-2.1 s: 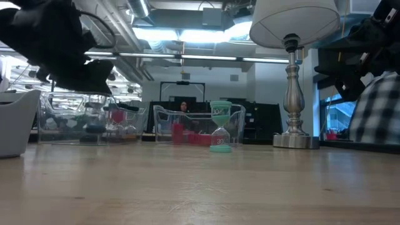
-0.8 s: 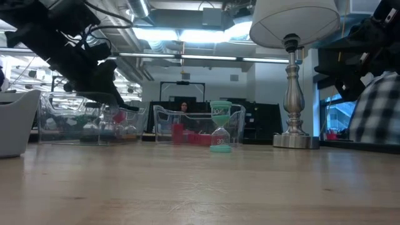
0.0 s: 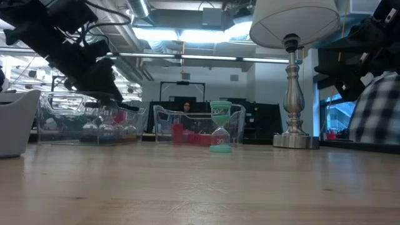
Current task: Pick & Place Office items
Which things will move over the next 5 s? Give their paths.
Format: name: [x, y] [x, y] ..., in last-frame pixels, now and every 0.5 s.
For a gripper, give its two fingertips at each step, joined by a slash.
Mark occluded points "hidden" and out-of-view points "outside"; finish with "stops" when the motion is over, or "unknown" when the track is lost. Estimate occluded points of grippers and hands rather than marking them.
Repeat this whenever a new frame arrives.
mint green hourglass: [221, 126] [221, 126] [221, 126] [221, 126] [221, 126] [221, 126] [212, 112] [168, 83] [105, 72] [79, 88] [73, 110]
robot's left gripper: [111, 102]/[122, 101] [123, 80]/[133, 75] [162, 73]/[169, 67] [202, 86]/[213, 85] [219, 106]/[233, 104] [222, 109]/[234, 105] [225, 101]/[232, 97] [173, 61]/[181, 58] [110, 54]/[118, 52] [86, 71]/[96, 69] [75, 99]/[86, 98]

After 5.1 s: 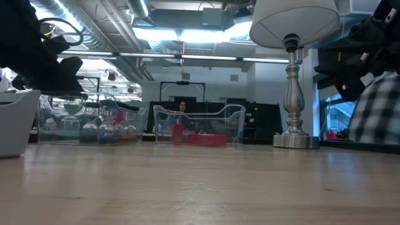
robot's left gripper: [75, 99]/[86, 98] [74, 100]/[87, 99] [75, 97]/[89, 96] [92, 65]/[104, 62] [134, 26]/[134, 19] [159, 30]/[150, 20] [139, 59]/[135, 49] [123, 57]/[118, 47] [116, 58]/[110, 48] [115, 62]/[109, 52] [116, 64]/[110, 52]

